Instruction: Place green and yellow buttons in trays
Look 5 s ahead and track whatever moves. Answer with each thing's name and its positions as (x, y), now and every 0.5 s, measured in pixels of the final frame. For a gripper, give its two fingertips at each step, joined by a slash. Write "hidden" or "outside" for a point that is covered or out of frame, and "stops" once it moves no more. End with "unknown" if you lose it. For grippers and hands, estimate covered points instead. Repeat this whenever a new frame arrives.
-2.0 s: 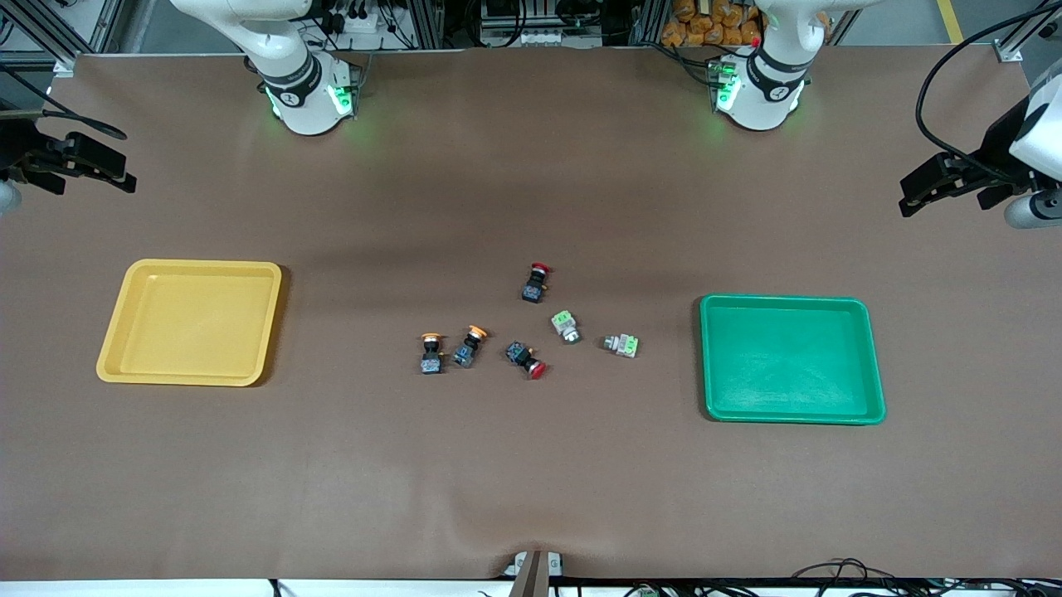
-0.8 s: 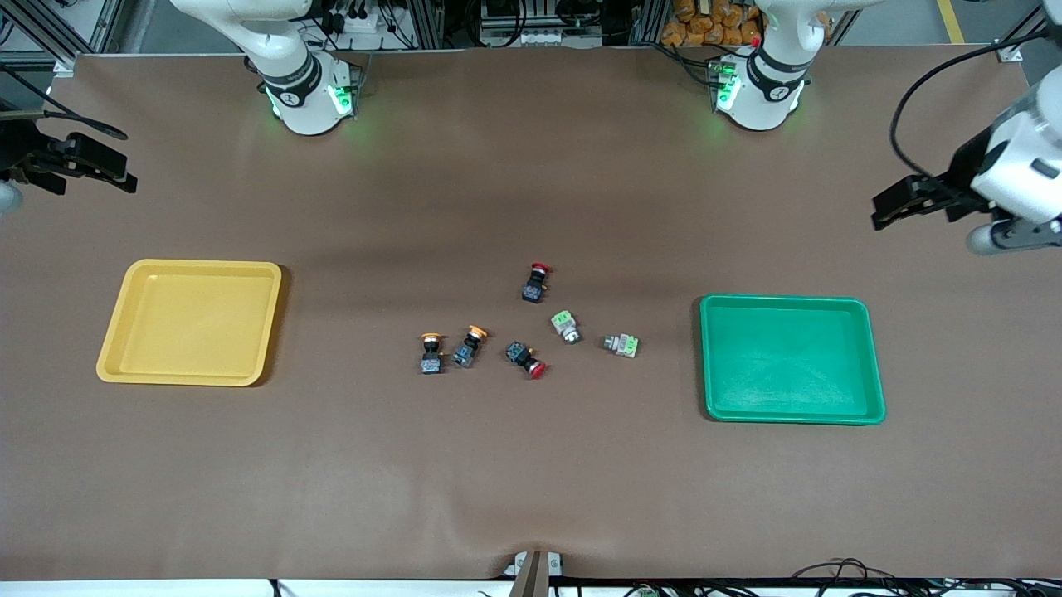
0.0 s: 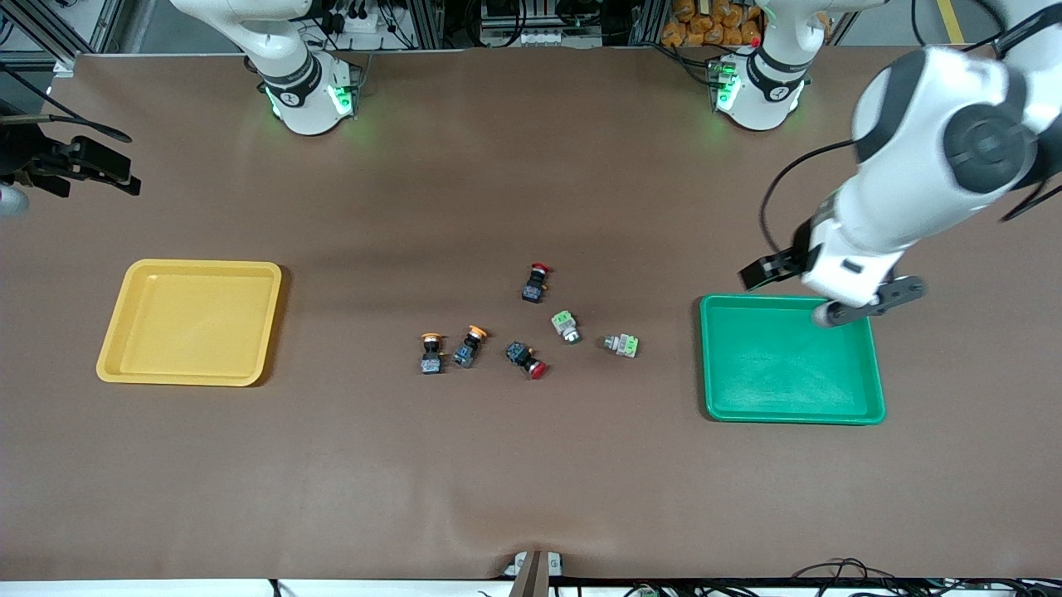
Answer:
green button: (621, 345) (621, 345) (621, 345) (621, 345) (621, 345) (621, 345) (621, 345) (621, 345) (621, 345) (635, 353) (700, 353)
robot's left gripper: (752, 286)/(805, 267) (672, 315)/(715, 288) (635, 341)/(667, 306) (632, 350)/(654, 310) (624, 361)/(639, 320) (619, 363)/(630, 322) (617, 365)/(628, 324) (617, 365)/(627, 324) (618, 365)/(627, 328) (635, 366)/(641, 349) (712, 379)/(722, 361)
robot's right gripper: (71, 190)/(136, 188) (74, 192)/(139, 190) (74, 190)/(139, 188) (72, 190)/(137, 188) (77, 192)/(142, 189) (109, 201)/(172, 195) (159, 244)/(216, 238) (217, 304)/(269, 296) (302, 354)/(350, 344) (380, 369)/(426, 362) (395, 372)/(439, 367)

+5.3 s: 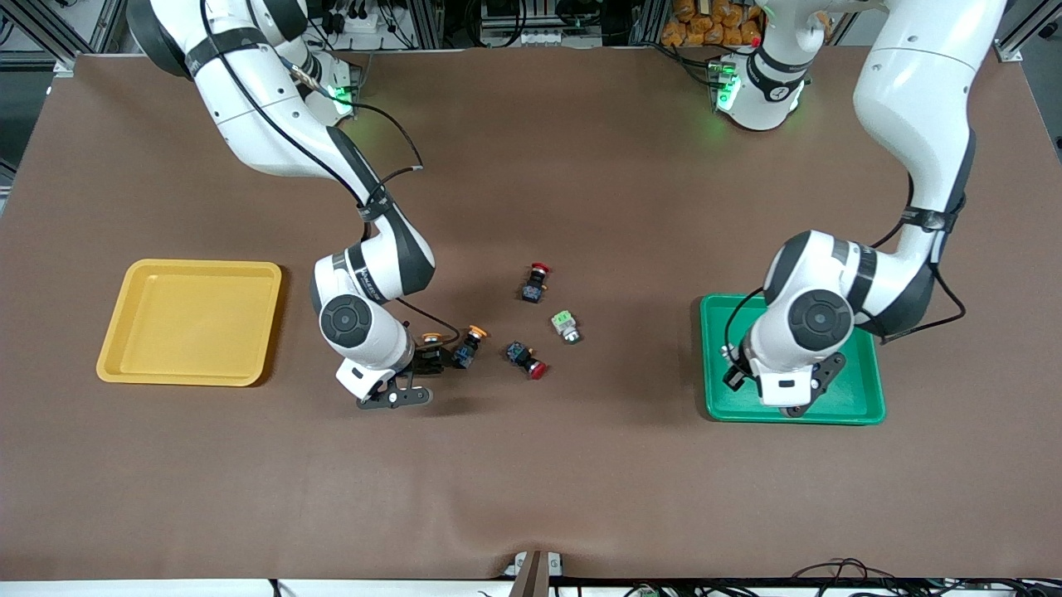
green button: (738, 353) (769, 345) (766, 347) (762, 348) (762, 348) hidden (762, 348) stops
yellow button: (431, 353) (431, 353) (431, 353) (428, 355) (374, 371) (230, 376) (153, 358) (130, 348) stops
robot's left gripper: (735, 373)/(748, 357) (762, 361)/(777, 347) (762, 360)/(777, 347) (752, 366)/(782, 341) (732, 367)/(764, 336) (689, 365)/(718, 330) (625, 351)/(651, 314) (594, 345)/(620, 309) (563, 333)/(593, 302) (550, 332)/(582, 305) (554, 337)/(584, 312)
robot's right gripper: (396, 371)/(439, 366) (400, 369)/(443, 364) (408, 365)/(448, 360) (419, 364)/(438, 362) (373, 385)/(394, 384) (222, 387)/(244, 384) (107, 359)/(127, 353) (115, 371)/(156, 350) (199, 384)/(242, 365) (297, 363)/(343, 366) (372, 356)/(413, 374)

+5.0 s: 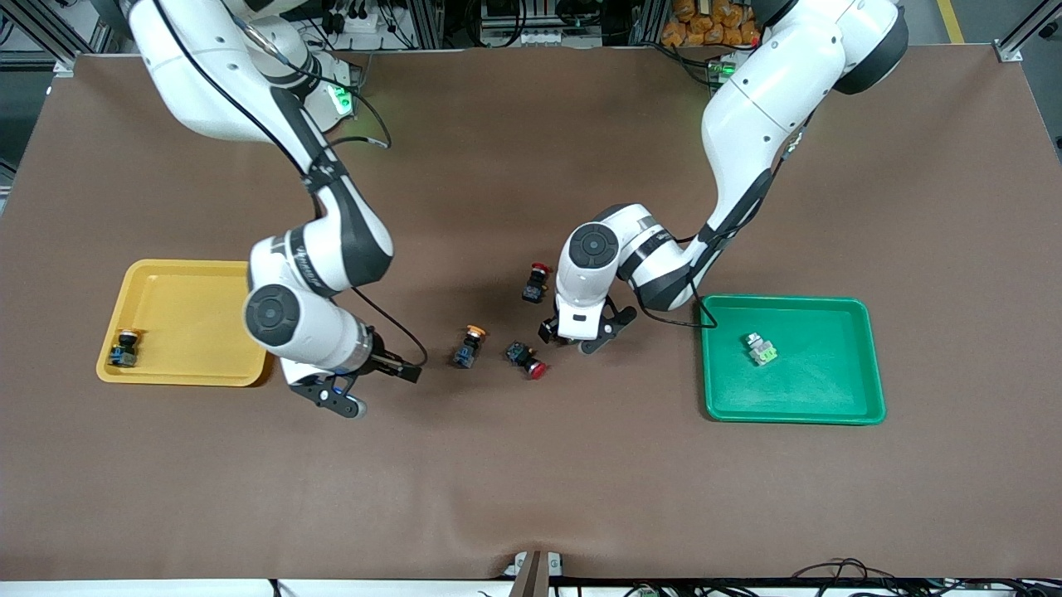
yellow button: (470, 345) (470, 345) (470, 345) (453, 349) (380, 355) (225, 350) (185, 320) (201, 290) stops
robot's left gripper: (553, 336)/(584, 312) (561, 334)/(575, 323) (577, 350)/(590, 338) (636, 362)/(651, 349) (722, 372)/(738, 360) (767, 372)/(784, 360) (780, 370)/(796, 359) (788, 371)/(803, 360) (801, 375)/(829, 358) (821, 374)/(862, 352) (836, 360)/(883, 341)
robot's right gripper: (370, 355)/(411, 373) (421, 351)/(459, 370) (453, 344)/(491, 359) (464, 352)/(477, 357) (372, 363)/(389, 367) (202, 348)/(218, 350) (163, 341)/(198, 340) (171, 317)/(217, 312) (109, 240)/(164, 236) (61, 173)/(125, 168) (77, 168)/(148, 166)

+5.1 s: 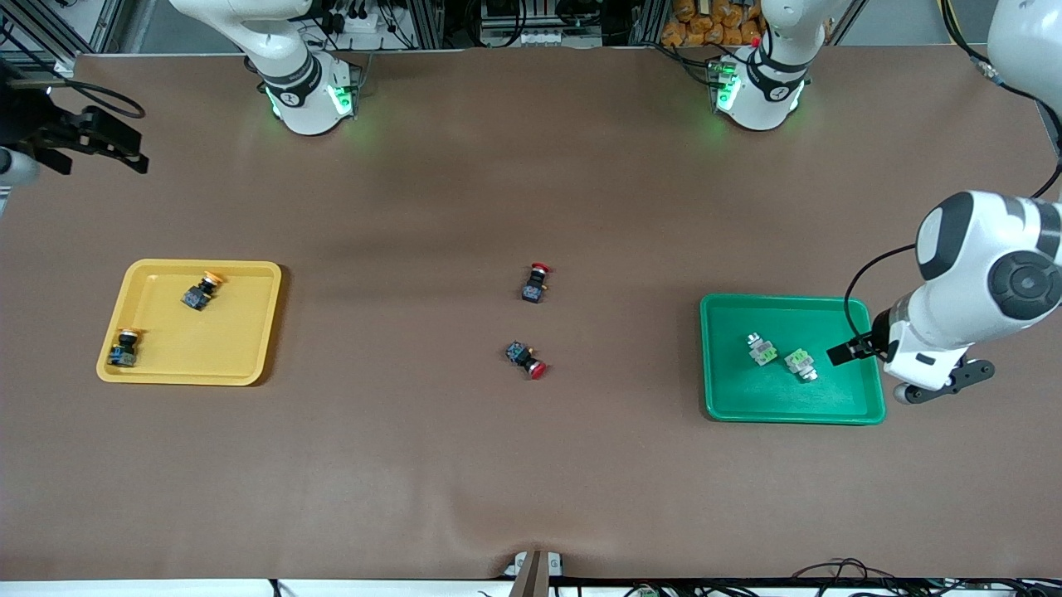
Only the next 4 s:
robot's left gripper: (837, 358)/(885, 340) (867, 337)/(923, 324) (885, 317)/(942, 301) (894, 301)/(954, 285) (901, 292)/(963, 275) (893, 282)/(956, 266) (894, 263)/(958, 243) (905, 226)/(972, 216) (874, 186)/(941, 181)
robot's right gripper: (72, 168)/(143, 166) (66, 177)/(137, 176) (65, 195)/(135, 193) (58, 190)/(128, 190) (61, 187)/(130, 187) stops

